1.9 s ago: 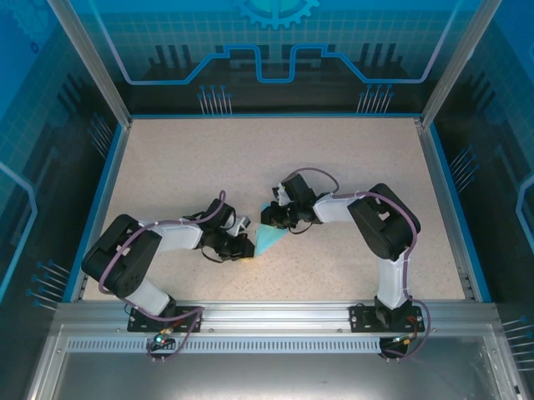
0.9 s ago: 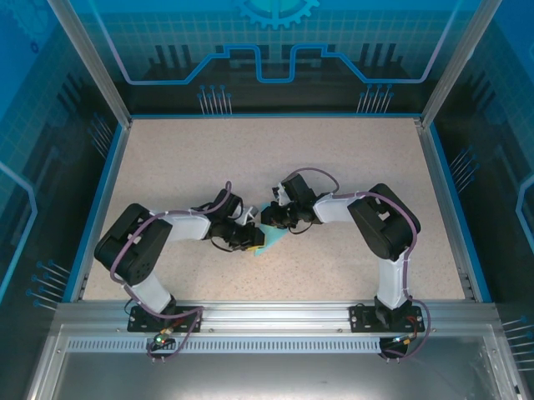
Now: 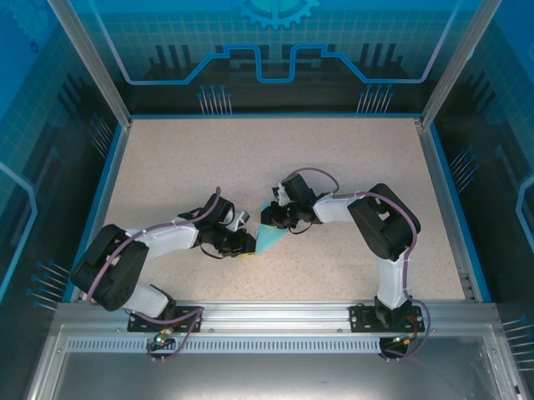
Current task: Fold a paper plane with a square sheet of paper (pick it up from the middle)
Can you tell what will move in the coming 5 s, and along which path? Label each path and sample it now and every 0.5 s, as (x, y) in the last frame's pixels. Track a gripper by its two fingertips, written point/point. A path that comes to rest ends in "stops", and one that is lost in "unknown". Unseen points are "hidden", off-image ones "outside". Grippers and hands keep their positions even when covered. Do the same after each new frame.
robot's left gripper: (253, 253)/(256, 252) (265, 234)/(268, 232) (264, 239)/(265, 239) stops
robot's right gripper: (261, 222)/(265, 224) (261, 222)/(265, 224) (261, 222)/(265, 223) (266, 207)/(268, 207) (265, 219)/(266, 219) (267, 225)/(268, 225) (270, 217)/(271, 218) (271, 216)/(272, 216) (274, 212)/(275, 212) (276, 208)/(278, 209) (276, 208)/(278, 209)

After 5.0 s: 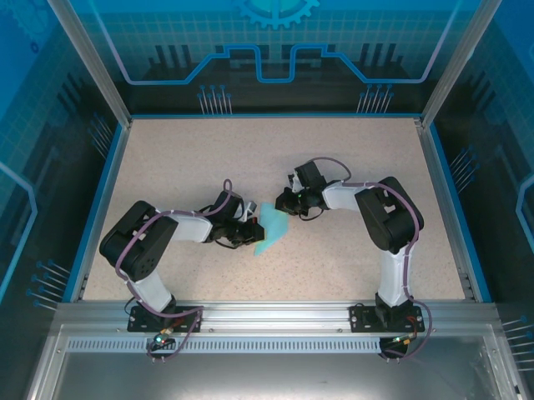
robot's left gripper: (264, 239)/(264, 239) (264, 239)/(264, 239) (264, 239)/(264, 239) (264, 239)/(264, 239) (264, 239)/(264, 239) (264, 239)/(264, 239) (260, 237)/(261, 237) (266, 240)/(267, 239) (259, 251)/(260, 251) (251, 258)/(252, 258) (263, 236)/(263, 235)
robot's right gripper: (276, 208)/(278, 209) (278, 206)/(280, 207) (280, 204)/(281, 205) (285, 198)/(287, 199) (274, 203)/(276, 204) (269, 221)/(271, 221) stops

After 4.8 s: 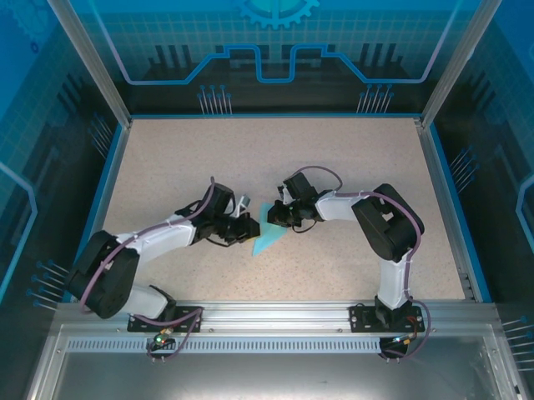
robot's left gripper: (260, 235)/(261, 234) (260, 242)/(260, 242) (258, 245)/(258, 245) (258, 245)/(258, 245) (258, 245)/(258, 245) (258, 245)/(258, 245) (258, 245)/(258, 245) (258, 245)/(258, 245) (257, 245)/(257, 245) (257, 231)/(261, 230) (255, 230)/(260, 229)
robot's right gripper: (269, 221)/(271, 222) (269, 221)/(270, 221) (263, 220)/(265, 221) (263, 233)/(265, 234) (260, 232)/(262, 232) (263, 229)/(265, 229) (274, 211)/(276, 212) (280, 202)/(282, 203) (283, 197)/(286, 199) (288, 221)/(295, 224) (279, 227)/(288, 231)

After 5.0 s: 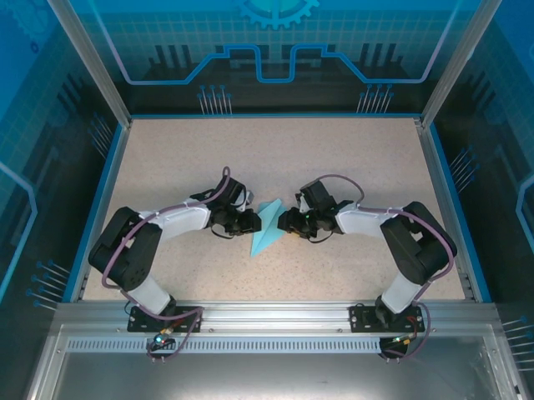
light blue folded paper: (269, 225) (269, 225) (268, 225) (270, 222) (273, 216) (279, 214) (291, 218) (302, 222) (301, 227) (291, 234) (283, 235)
robot's left gripper: (255, 230)/(260, 229) (254, 232)/(259, 232) (254, 233)/(258, 232) (253, 233)/(256, 233) (250, 232)/(254, 231) (234, 223)/(240, 222) (227, 225)/(233, 223) (227, 226)/(234, 224) (223, 227)/(230, 224) (211, 223)/(218, 220) (202, 226)/(212, 221)
robot's right gripper: (279, 227)/(288, 231) (276, 228)/(284, 232) (271, 225)/(278, 229) (264, 226)/(270, 230) (262, 222)/(264, 223) (288, 209)/(290, 209) (307, 222)/(309, 222) (306, 223)/(307, 223) (308, 224)/(310, 224) (292, 235)/(296, 234) (259, 229)/(290, 223)

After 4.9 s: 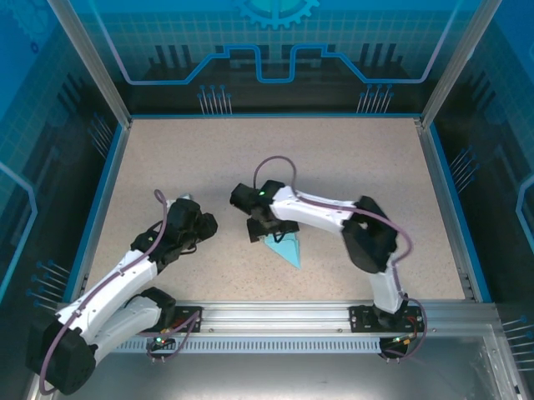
robot's left gripper: (202, 225)/(211, 221) (220, 228)/(233, 222) (243, 232)/(256, 227) (248, 235)/(261, 230) (254, 234)/(267, 229) (262, 237)/(274, 232) (269, 240)/(281, 233) (269, 240)/(281, 234) (266, 242)/(276, 236) (275, 241)/(282, 236) (279, 236)/(279, 236)
robot's right gripper: (262, 236)/(289, 229) (289, 223)/(319, 222) (297, 237)/(300, 238) (291, 246)/(291, 246) (295, 244)/(295, 244) stops

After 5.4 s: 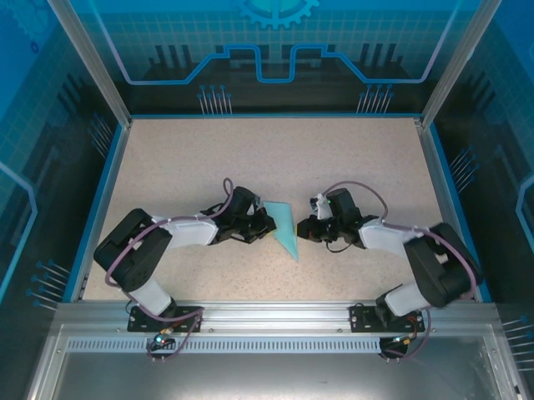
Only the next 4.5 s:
robot's left gripper: (275, 229)/(275, 228) (271, 229)/(271, 229) (271, 227)/(271, 227) (271, 227)/(271, 227) (270, 227)/(270, 227) (263, 228)/(270, 222) (253, 218)/(264, 210) (257, 221)/(265, 216) (262, 222)/(269, 217) (266, 225)/(272, 220)
robot's right gripper: (295, 232)/(296, 233) (285, 242)/(293, 239) (276, 250)/(286, 241) (279, 245)/(285, 240) (282, 243)/(283, 241) stops

